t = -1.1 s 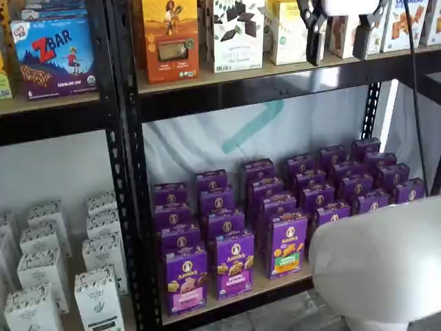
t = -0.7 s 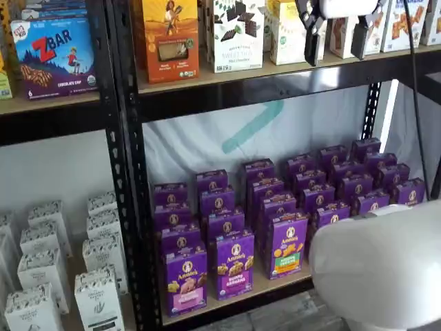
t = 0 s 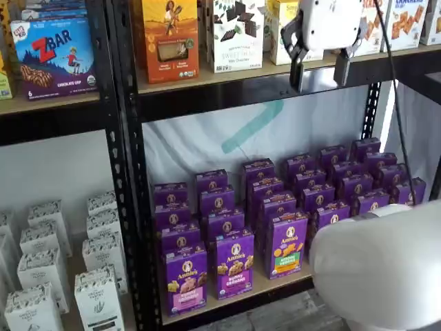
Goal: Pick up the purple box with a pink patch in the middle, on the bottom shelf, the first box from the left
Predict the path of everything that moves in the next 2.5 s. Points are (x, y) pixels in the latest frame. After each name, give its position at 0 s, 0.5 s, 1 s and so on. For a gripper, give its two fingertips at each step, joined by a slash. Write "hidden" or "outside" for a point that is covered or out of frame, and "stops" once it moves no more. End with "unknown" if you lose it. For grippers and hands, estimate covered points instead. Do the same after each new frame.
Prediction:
white gripper with black fingers: (297, 91)/(341, 85) (288, 127)/(331, 120) (274, 174)/(313, 168) (258, 214)/(296, 207) (245, 239)/(283, 232) (234, 260)/(271, 253)

